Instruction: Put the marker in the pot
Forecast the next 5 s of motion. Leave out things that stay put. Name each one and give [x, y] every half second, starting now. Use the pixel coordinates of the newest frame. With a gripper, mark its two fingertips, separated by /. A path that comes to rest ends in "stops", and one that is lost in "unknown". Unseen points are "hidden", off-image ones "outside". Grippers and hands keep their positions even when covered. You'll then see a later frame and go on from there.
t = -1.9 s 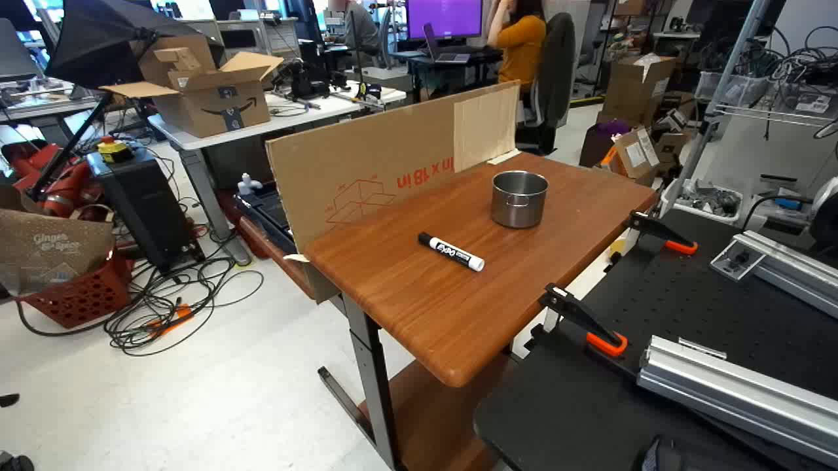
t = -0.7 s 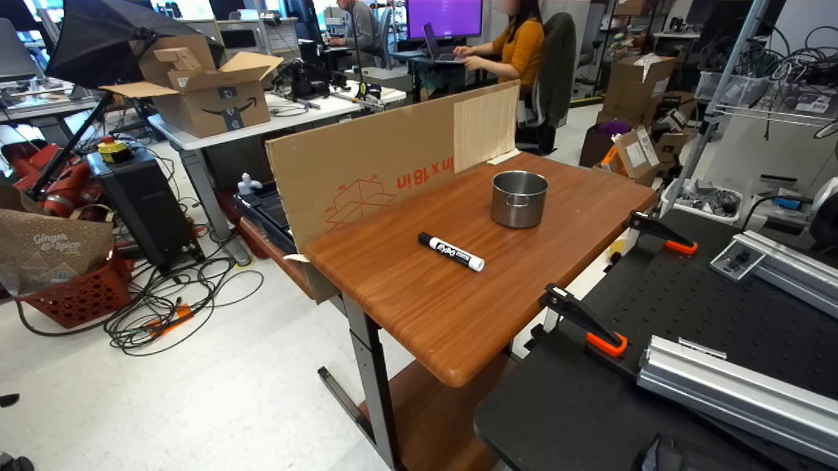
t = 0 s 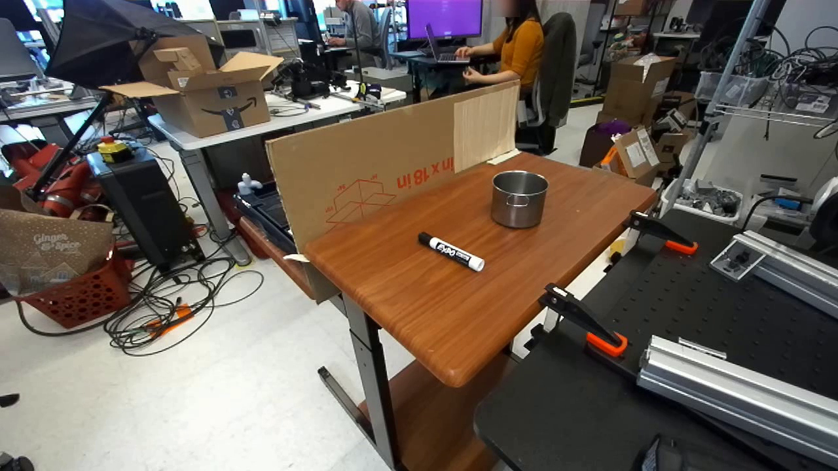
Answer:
black and white Expo marker: [450, 251] [450, 251] [450, 251] [450, 251] [450, 251] [450, 251] [450, 251] [450, 251] [450, 251] [444, 247] [440, 205]
gripper: [699, 21]/outside [697, 26]/[671, 6] [651, 80]/[616, 71] [580, 128]/[535, 131] [530, 163]/[485, 177] [489, 187]/[445, 205] [464, 205]/[420, 223] [454, 220]/[412, 237] [440, 239]/[423, 247] [431, 236]/[422, 240] [428, 191]/[418, 194]

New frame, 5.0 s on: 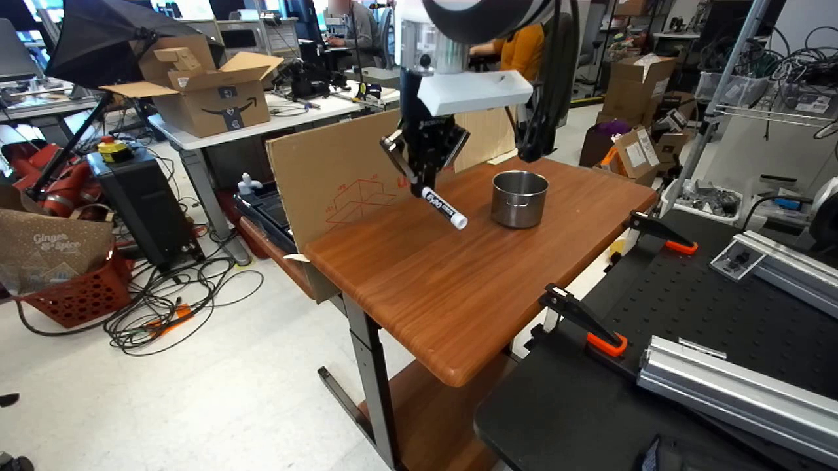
black and white Expo marker: [440, 205] [469, 158] [491, 127] [499, 121] [506, 126] [508, 148] [510, 168] [512, 183] stops
gripper: [428, 191]/[418, 194] [455, 139]/[445, 141] [485, 100]/[476, 101] [491, 96]/[482, 97] [495, 106]/[486, 107] [496, 126]/[487, 127] [499, 150]/[490, 152] [500, 168]/[491, 171] [509, 169]/[478, 178] [513, 169]/[474, 181] [502, 152]/[461, 160]

